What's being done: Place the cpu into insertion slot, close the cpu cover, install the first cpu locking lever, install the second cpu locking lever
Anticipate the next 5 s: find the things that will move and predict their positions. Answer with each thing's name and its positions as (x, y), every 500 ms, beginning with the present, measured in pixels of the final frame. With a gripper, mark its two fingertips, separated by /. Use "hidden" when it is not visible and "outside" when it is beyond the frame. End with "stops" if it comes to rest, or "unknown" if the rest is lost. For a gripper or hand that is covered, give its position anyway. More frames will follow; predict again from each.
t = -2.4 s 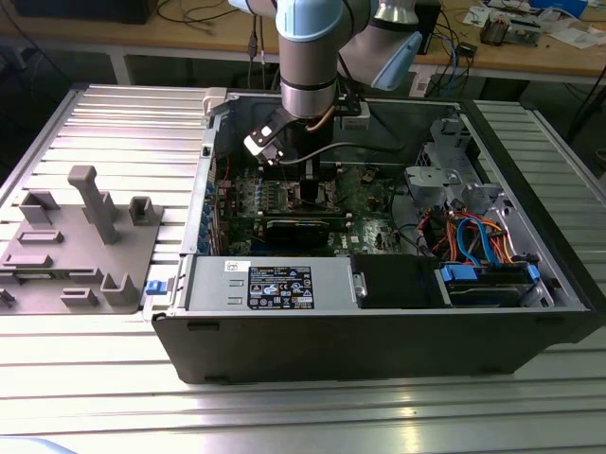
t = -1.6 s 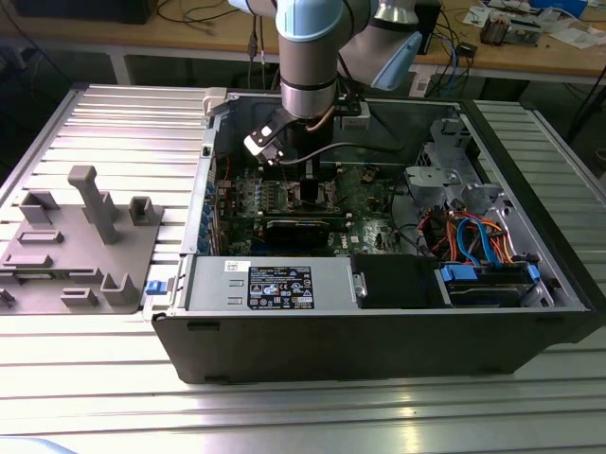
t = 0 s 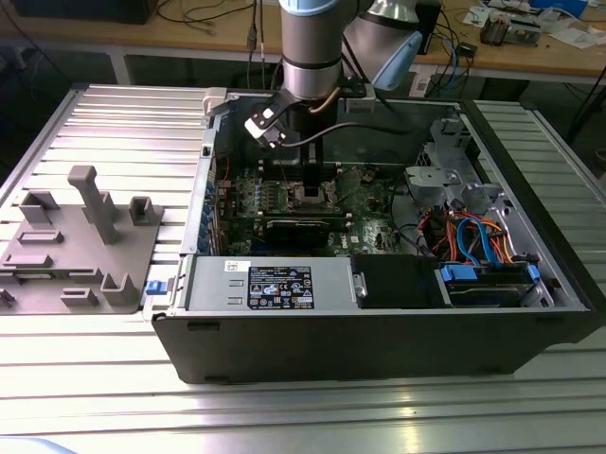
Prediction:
gripper: (310, 193)/(309, 173) (312, 191)/(311, 175) (312, 187)/(312, 180) (306, 184)/(306, 183) (306, 184)/(306, 184) (310, 182)/(310, 181) (311, 177)/(311, 176) (311, 172)/(311, 172) (312, 169)/(312, 168) (313, 163)/(313, 163) (313, 160)/(313, 159)

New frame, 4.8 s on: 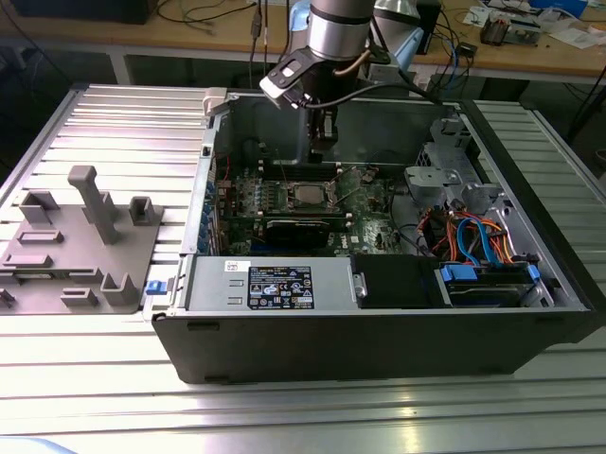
gripper: (313, 160)/(313, 160) (313, 160)/(313, 159) (314, 160)/(314, 159) (317, 160)/(317, 160) (322, 160)/(322, 160) (325, 160)/(325, 160) (327, 160)/(327, 160) (330, 160)/(330, 160) (333, 160)/(333, 160) (339, 160)/(339, 160) (343, 160)/(343, 160)

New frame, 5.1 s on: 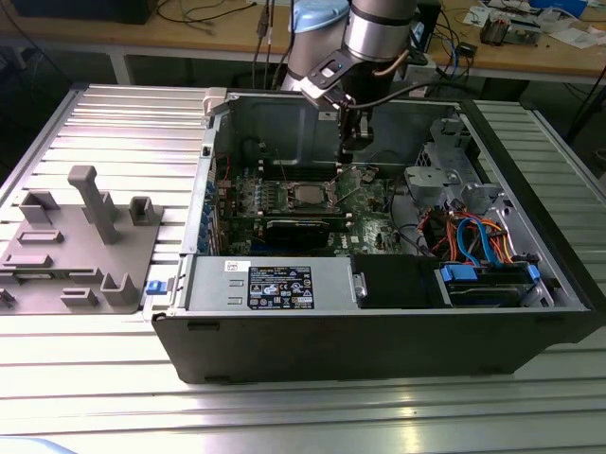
gripper: (344, 160)/(343, 160) (347, 160)/(347, 160) (350, 160)/(350, 160) (355, 161)/(355, 160) (361, 162)/(361, 162) (366, 165)/(366, 164) (370, 168)/(370, 168) (371, 173)/(371, 173) (370, 176)/(370, 176) (364, 177)/(364, 177) (354, 177)/(354, 176)

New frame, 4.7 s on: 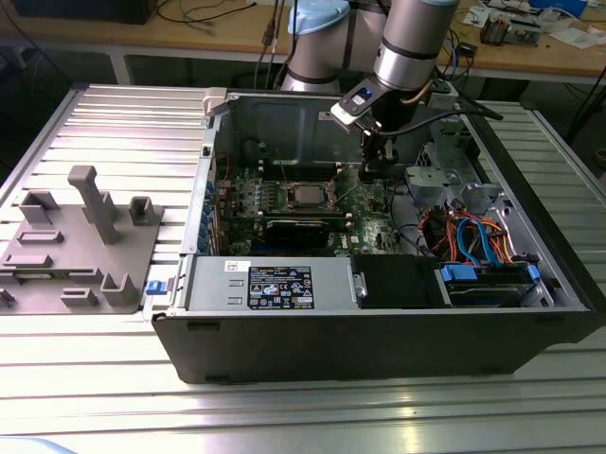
metal cpu cover: (343, 184) (336, 183) (328, 183) (317, 186) (313, 190) (310, 193) stops
gripper: (361, 177)/(361, 177) (351, 177)/(351, 176) (343, 177)/(343, 176) (337, 177)/(337, 177) (332, 179)/(332, 178) (321, 184)/(321, 183) (311, 187)/(311, 187) (303, 190)/(303, 190) (298, 192)/(298, 192) (302, 192)/(302, 192) (311, 192)/(311, 192)

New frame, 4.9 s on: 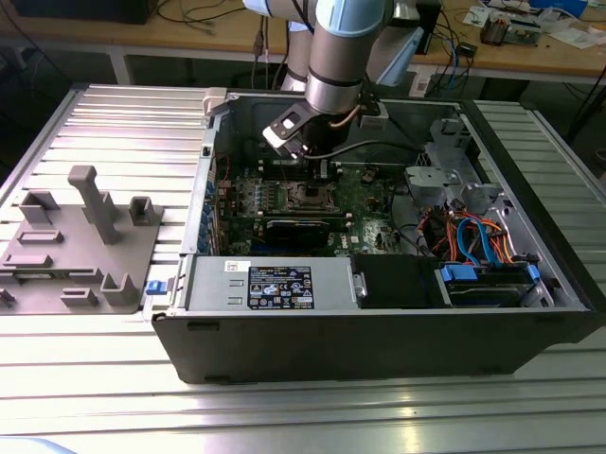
gripper: (310, 192)/(310, 192) (313, 190)/(313, 189) (314, 186)/(314, 186) (315, 183)/(315, 183) (315, 178)/(315, 178) stops

